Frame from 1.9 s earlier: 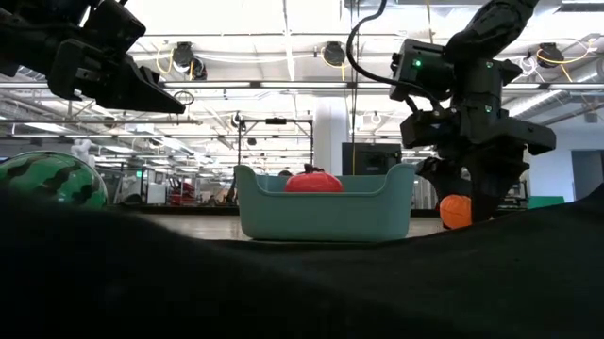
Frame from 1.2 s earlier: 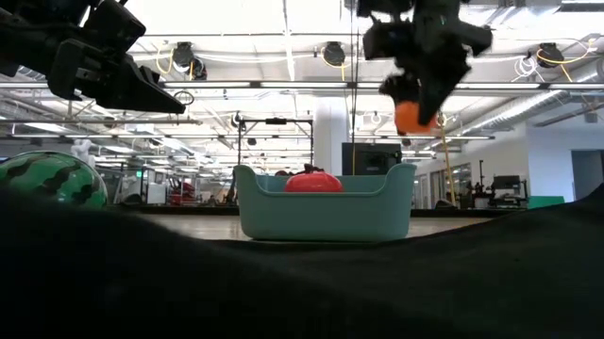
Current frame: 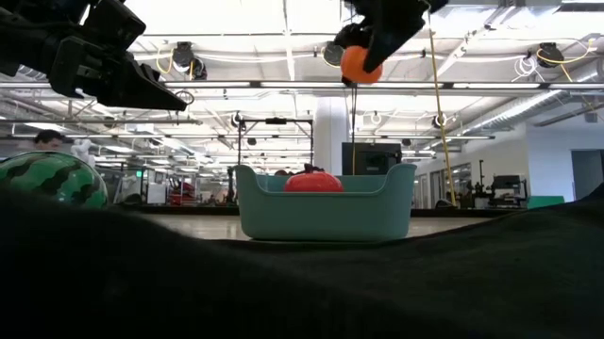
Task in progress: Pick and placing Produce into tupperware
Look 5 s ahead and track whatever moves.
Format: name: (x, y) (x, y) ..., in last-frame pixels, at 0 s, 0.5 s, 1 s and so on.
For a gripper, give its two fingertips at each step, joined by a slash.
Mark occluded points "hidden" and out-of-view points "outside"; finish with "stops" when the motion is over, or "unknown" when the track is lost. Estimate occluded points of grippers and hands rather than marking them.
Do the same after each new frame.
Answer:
orange toy fruit: (361, 64) (358, 94) (343, 117) (355, 131) (360, 133) (361, 137) (362, 147) (363, 156) (365, 167) (359, 167) (357, 178)
teal plastic container: (325, 203) (325, 203) (325, 203) (325, 203) (325, 203) (325, 203) (325, 203) (325, 203) (326, 203) (327, 203) (339, 202)
robot's right gripper: (366, 72)/(349, 82) (374, 116)/(336, 112) (354, 137)/(323, 131) (366, 142)/(339, 142) (362, 146)/(337, 149) (373, 145)/(340, 146) (373, 169)/(347, 169) (364, 164)/(338, 164) (376, 183)/(345, 180) (363, 179)/(336, 176) (362, 182)/(331, 173)

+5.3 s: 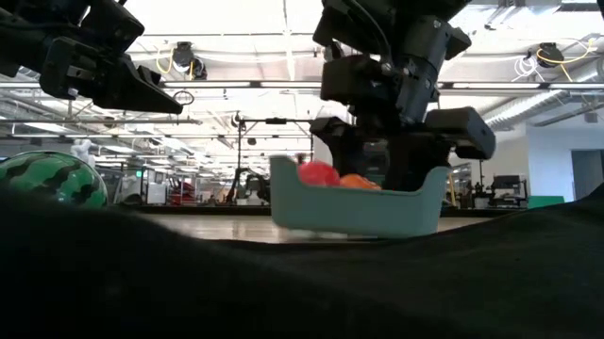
orange toy fruit: (359, 197) (357, 198) (360, 202) (364, 207) (366, 210) stops
robot's right gripper: (369, 217)/(336, 206) (367, 218)/(338, 208) (366, 190)/(335, 184) (351, 126)/(333, 124) (343, 126)/(343, 126) (332, 124)/(332, 124) (305, 151)/(305, 151) (309, 159)/(309, 159) (312, 175)/(312, 175) stops

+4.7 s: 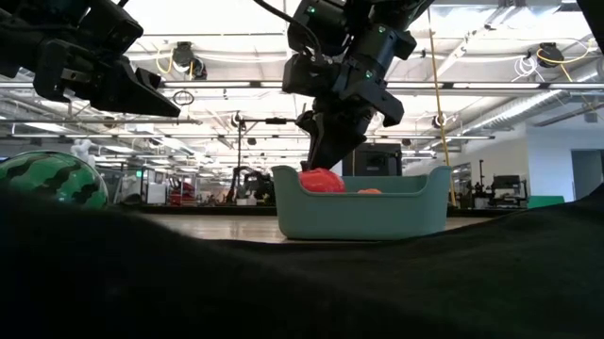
robot's right gripper: (310, 175)/(310, 175) (308, 169)/(308, 169) (327, 141)/(327, 141) (346, 106)/(346, 106) (362, 69)/(362, 69) (408, 31)/(408, 31) outside outside (446, 26)/(446, 26) (460, 38)/(460, 38) (469, 43)/(469, 43)

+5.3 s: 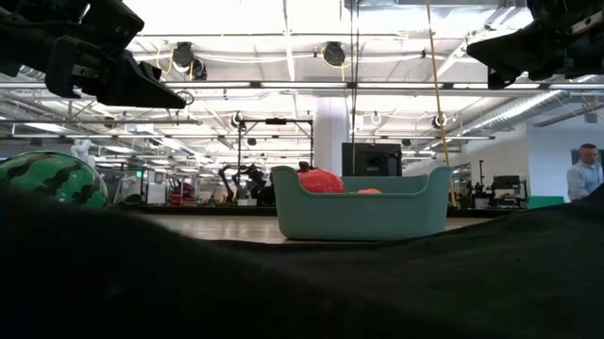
robot's left gripper: (186, 105)/(185, 105) (179, 89)/(178, 88) (167, 29)/(165, 26) (158, 17)/(156, 14) (165, 7)/(163, 4) (145, 18)/(142, 14) (96, 67)/(93, 63) (72, 41)/(67, 35) (96, 6)/outside (108, 60)/outside (91, 138)/(7, 74)
robot's right gripper: (469, 47)/(469, 47) (469, 51)/(469, 51) (469, 51)/(469, 51) (468, 56)/(468, 56) (469, 61)/(469, 61) stops

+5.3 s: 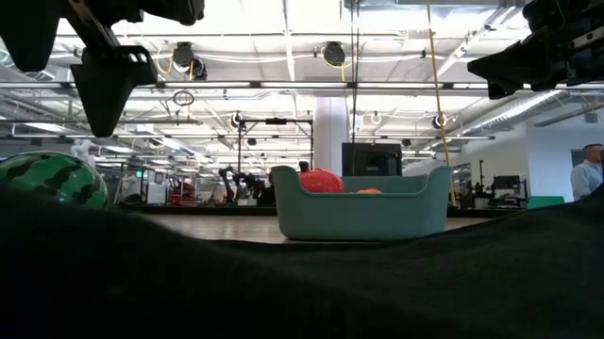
green toy watermelon: (45, 191) (45, 191) (45, 191) (49, 191) (54, 192) (58, 192) (65, 189) (73, 185) (94, 171) (153, 119) (189, 73)
robot's left gripper: (102, 137)/(25, 73) (108, 151)/(51, 107) (78, 151)/(43, 109) (65, 174)/(17, 140) (82, 191)/(28, 159) (86, 214)/(22, 201) (94, 212)/(39, 204) (95, 210)/(51, 203) (136, 185)/(99, 171) (195, 128)/(166, 103) (211, 87)/(194, 67)

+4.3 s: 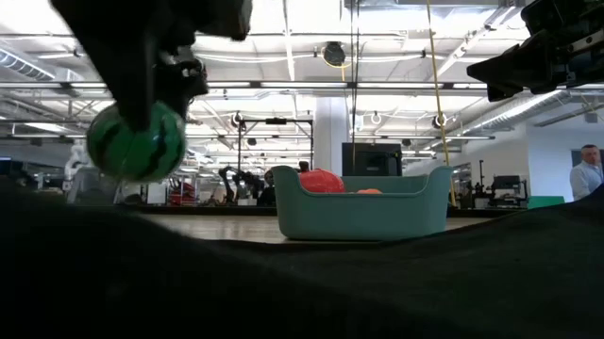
orange toy fruit: (370, 211) (370, 211) (370, 211) (370, 211) (370, 211) (370, 211) (370, 211) (370, 211) (362, 211) (357, 211) (356, 211)
green toy watermelon: (136, 141) (172, 94) (216, 70) (263, 63) (300, 50) (346, 65) (388, 102) (409, 139) (395, 162) (390, 171) (394, 170)
robot's left gripper: (173, 156)/(141, 134) (194, 107)/(170, 88) (233, 86)/(222, 66) (281, 73)/(274, 48) (314, 60)/(310, 32) (338, 66)/(337, 42) (409, 102)/(412, 82) (422, 133)/(426, 116) (409, 156)/(409, 147) (408, 167)/(399, 164) (416, 162)/(408, 162)

